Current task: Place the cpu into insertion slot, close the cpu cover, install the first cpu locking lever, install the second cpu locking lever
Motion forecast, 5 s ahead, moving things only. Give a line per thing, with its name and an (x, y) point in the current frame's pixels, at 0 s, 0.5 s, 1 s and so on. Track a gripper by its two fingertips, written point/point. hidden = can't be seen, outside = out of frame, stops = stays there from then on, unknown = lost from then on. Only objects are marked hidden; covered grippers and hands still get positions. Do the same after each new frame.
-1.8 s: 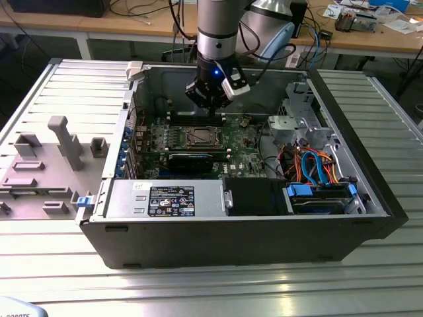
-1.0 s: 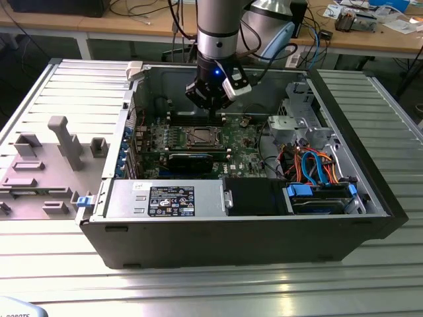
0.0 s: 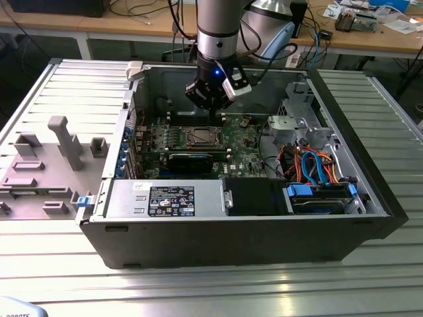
gripper: (211, 120)/(211, 120) (211, 121)/(211, 121) (212, 124)/(211, 124) (212, 127)/(211, 127) (212, 130)/(212, 130) (212, 133)/(212, 133) (207, 133)/(207, 133) (206, 134)/(205, 134) (205, 138)/(205, 138) (199, 138)/(199, 138) (197, 140)/(196, 140)

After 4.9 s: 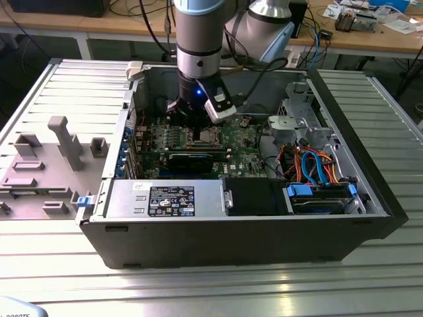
gripper: (197, 139)/(197, 139) (196, 141)/(195, 141) (195, 142)/(195, 142) (194, 141)/(194, 141) (192, 143)/(192, 143) (191, 146)/(191, 146) (189, 147)/(189, 147) stops

